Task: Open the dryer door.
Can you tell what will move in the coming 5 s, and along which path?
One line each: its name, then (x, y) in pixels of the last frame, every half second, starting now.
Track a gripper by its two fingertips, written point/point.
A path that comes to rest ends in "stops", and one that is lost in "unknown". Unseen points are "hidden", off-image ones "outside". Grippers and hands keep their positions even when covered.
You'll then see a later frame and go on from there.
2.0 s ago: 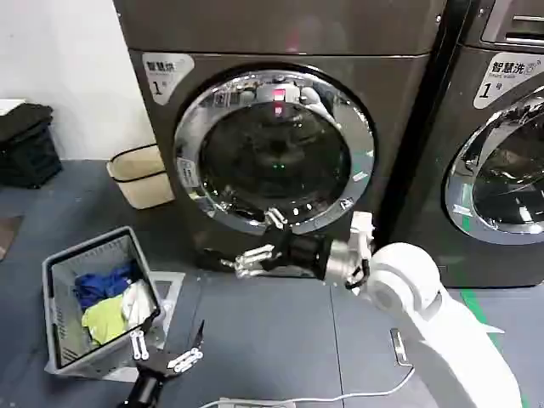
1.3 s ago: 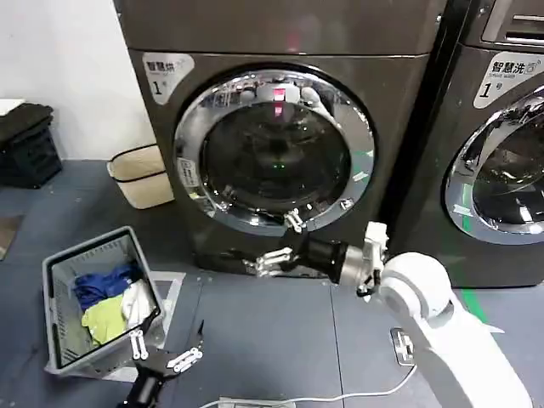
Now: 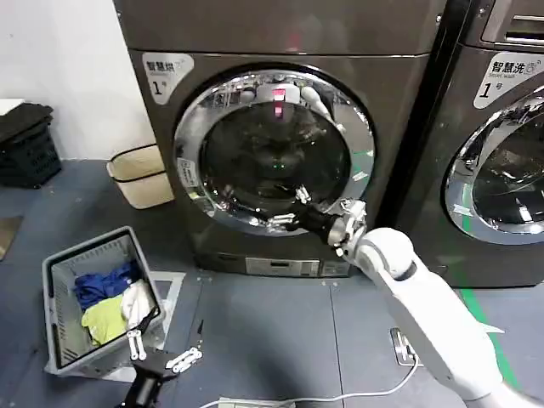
round chrome-rimmed dryer door: (275, 153) (275, 153) (275, 153) (275, 153) (275, 153) (275, 153) (275, 153) (274, 154) (271, 156) (268, 159) (265, 167)
robot's left gripper: (173, 299)/(210, 310) (173, 299)/(211, 310) (174, 299)/(212, 310) (174, 299)/(212, 311) (175, 299)/(213, 311) (175, 298)/(213, 310) (176, 298)/(214, 310) (178, 299)/(216, 310) (180, 299)/(217, 310) (171, 301)/(208, 311) (131, 303)/(170, 309)
robot's right gripper: (234, 208)/(254, 188) (218, 206)/(238, 187) (213, 201)/(233, 183) (204, 198)/(224, 180) (188, 196)/(209, 178) (178, 194)/(199, 176) (167, 193)/(188, 175) (159, 193)/(181, 175) (153, 204)/(172, 184) (147, 220)/(165, 197) (149, 245)/(165, 219)

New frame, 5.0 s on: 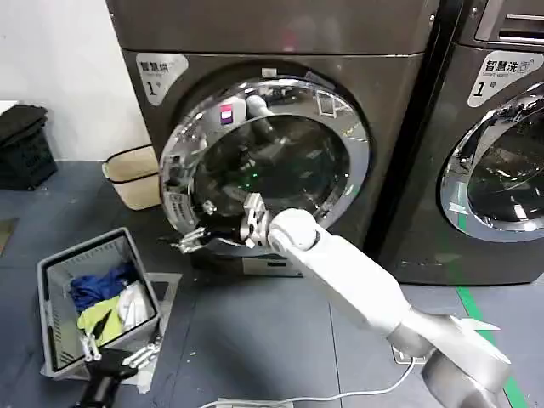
round chrome-rimmed dryer door: (265, 167) (263, 178) (264, 190) (276, 202) (283, 208) (287, 211) (295, 219) (312, 231) (346, 244) (407, 254) (453, 250)
robot's left gripper: (131, 303)/(170, 309) (107, 287)/(146, 292) (98, 262)/(137, 269) (130, 245)/(164, 256) (169, 229)/(198, 247) (210, 231)/(234, 254) (241, 230)/(264, 255) (264, 228)/(285, 254) (303, 224)/(323, 254) (341, 218)/(360, 249) (379, 220)/(399, 253)
robot's right gripper: (149, 245)/(165, 219) (154, 274)/(167, 243) (174, 302)/(181, 267) (202, 330)/(203, 291) (232, 337)/(233, 297) (281, 323)/(286, 284) (371, 307)/(391, 279) (509, 312)/outside outside stops

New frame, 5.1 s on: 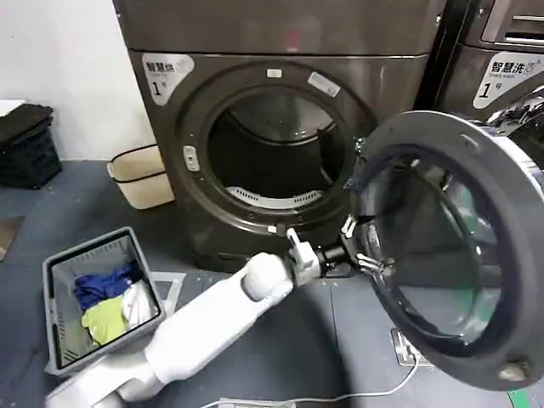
round chrome-rimmed dryer door: (461, 248) (470, 224) (473, 208) stops
robot's left gripper: (387, 219)/(406, 252) (411, 204)/(432, 237) (417, 202)/(438, 236) (414, 201)/(434, 235) (358, 212)/(381, 243) (254, 219)/(281, 238) (172, 233)/(202, 238) (100, 249)/(134, 245) (81, 274)/(112, 261) (68, 286)/(97, 268) (74, 295)/(103, 276)

